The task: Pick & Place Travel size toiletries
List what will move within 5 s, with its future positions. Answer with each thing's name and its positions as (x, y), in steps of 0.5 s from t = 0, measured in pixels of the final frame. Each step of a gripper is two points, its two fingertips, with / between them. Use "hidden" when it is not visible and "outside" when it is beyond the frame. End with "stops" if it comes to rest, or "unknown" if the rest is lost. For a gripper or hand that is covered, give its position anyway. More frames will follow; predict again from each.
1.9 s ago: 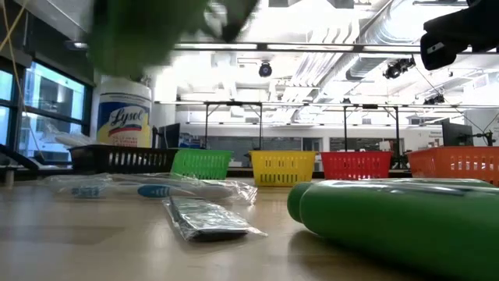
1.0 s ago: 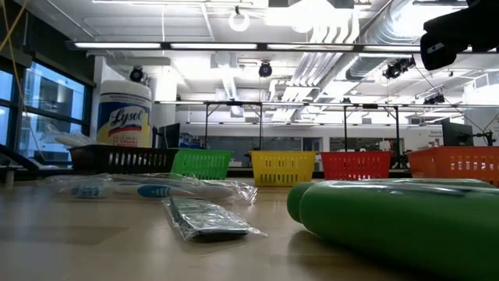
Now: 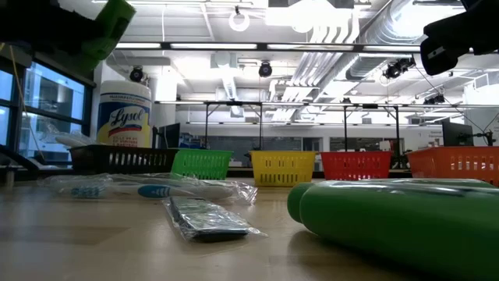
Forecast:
small green toiletry container: (106, 31) (134, 1) hidden (240, 22) (264, 52) (285, 95) (290, 129) (284, 148) (279, 154) stops
robot's left gripper: (117, 35)/(107, 30) outside outside (235, 21)/(238, 16) (265, 49)/(265, 49) (284, 90)/(277, 95) (289, 123)/(280, 128) (284, 139)/(274, 144) (277, 146)/(267, 151) stops
robot's right gripper: (428, 29)/(428, 29) (428, 29)/(428, 29) (428, 29)/(428, 29) (429, 28)/(429, 28) (429, 29)/(429, 29) (429, 34)/(429, 34) (425, 39)/(425, 39) (434, 22)/(434, 22) (434, 21)/(434, 21) (441, 17)/(441, 17) (442, 17)/(442, 17)

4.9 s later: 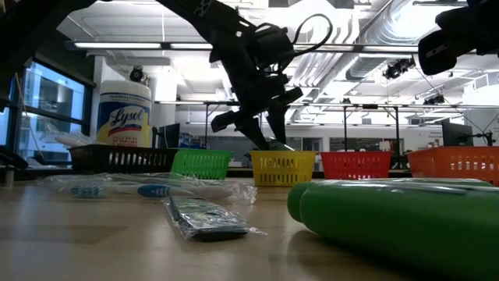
small green toiletry container: (279, 154) (276, 166) (274, 171) stops
yellow basket: (283, 168) (277, 167) stops
robot's left gripper: (280, 145)/(266, 151) (275, 152)/(258, 159) (275, 121)/(253, 133) (210, 25)/(195, 26) outside (121, 11)/(121, 11) (113, 29)/(113, 29) (105, 38)/(105, 38) (109, 70)/(109, 70) (109, 65)/(109, 65) (108, 72)/(108, 72)
robot's right gripper: (441, 17)/(441, 17) (442, 17)/(442, 17) (442, 16)/(442, 16) (441, 15)/(441, 15) (440, 9)/(440, 9) (430, 15)/(430, 15) (427, 32)/(427, 32) (414, 34)/(414, 34) stops

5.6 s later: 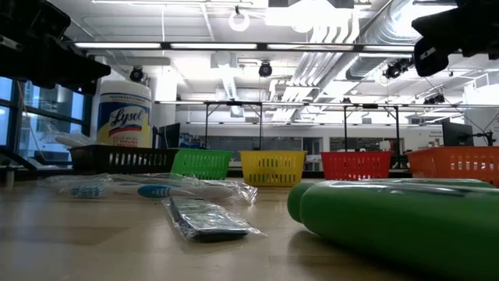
robot's right gripper: (415, 22)/(415, 22) outside (424, 35)/(424, 35) outside outside outside outside outside outside (473, 29)/(466, 35) outside

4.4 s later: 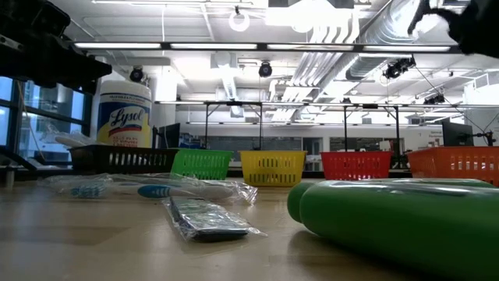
dark disposable razor: (419, 11) hidden hidden (360, 2) (383, 13) (381, 34) (380, 45) (380, 47) (370, 64) (290, 64) (225, 78)
robot's right gripper: (479, 45)/(472, 52) outside outside outside outside (374, 37)/(372, 39) (374, 41)/(372, 42) (374, 43)/(372, 44) (363, 58)/(361, 59) (294, 55)/(294, 57) (211, 68)/(212, 69)

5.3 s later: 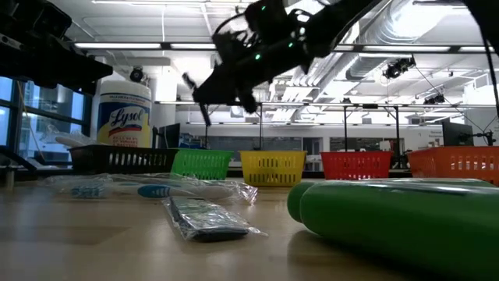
dark disposable razor: (198, 99) (187, 124) (182, 140) (188, 152) (193, 165) hidden hidden hidden hidden hidden hidden
robot's right gripper: (193, 94)/(194, 95) (182, 138)/(183, 138) (184, 145)/(186, 146) (185, 148)/(189, 151) (179, 121)/(183, 126) outside outside outside (418, 6)/(417, 6) (412, 23)/(411, 23) (410, 30)/(409, 30)

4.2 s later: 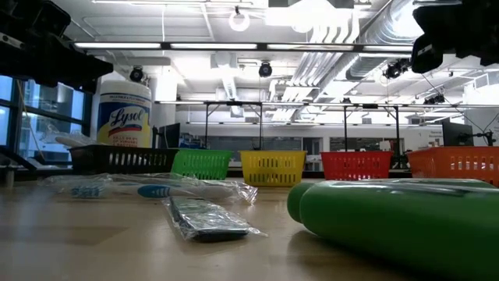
plastic-wrapped toothbrush: (154, 190) (154, 190) (154, 190) (154, 190) (154, 190) (154, 190) (154, 190) (154, 190) (154, 190) (155, 190) (151, 159)
plastic-wrapped toothbrush: (127, 184) (127, 184) (127, 184) (127, 184) (127, 184) (127, 184) (127, 184) (127, 184) (122, 184) (120, 184) (113, 185)
robot's left gripper: (111, 69)/(111, 69) (111, 71)/(111, 71) (110, 73)/(110, 73) (106, 63)/(106, 63) (154, 64)/(154, 64) (162, 125)/(146, 126) (161, 162)/(136, 174) (172, 174)/(153, 187) (164, 184)/(144, 197) (158, 206)/(146, 215) (158, 204)/(156, 205)
robot's right gripper: (416, 12)/(416, 12) (410, 27)/(410, 27) (409, 34)/(409, 34) (409, 35)/(409, 35) (409, 35)/(408, 36) (409, 39)/(408, 39) (408, 40)/(408, 40) (408, 42)/(408, 43) stops

